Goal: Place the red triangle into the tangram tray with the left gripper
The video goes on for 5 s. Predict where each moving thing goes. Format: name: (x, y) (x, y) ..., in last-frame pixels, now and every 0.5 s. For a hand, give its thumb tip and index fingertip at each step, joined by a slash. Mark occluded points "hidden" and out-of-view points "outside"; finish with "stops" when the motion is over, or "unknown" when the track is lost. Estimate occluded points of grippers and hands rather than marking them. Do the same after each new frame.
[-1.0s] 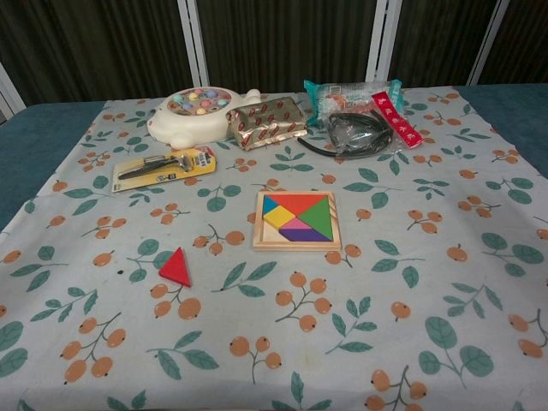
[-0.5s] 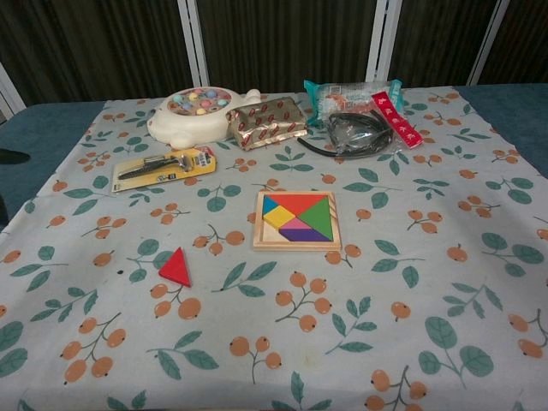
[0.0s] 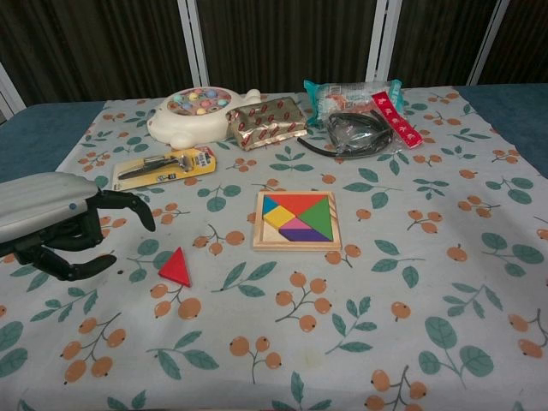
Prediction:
red triangle piece: (176, 268) (176, 268) (176, 268) (176, 268) (173, 266) (203, 233) (244, 220) (266, 223) (273, 224) (273, 228) (275, 230)
left robot hand: (115, 259)/(153, 229) (151, 270)/(185, 243) (167, 279)/(197, 253) (166, 283)/(192, 259) (165, 278)/(185, 260) (198, 244)/(213, 227) (241, 231)/(250, 214) (264, 234)/(271, 216) (271, 236)/(278, 218) (272, 240)/(278, 221) (274, 242)/(281, 222)

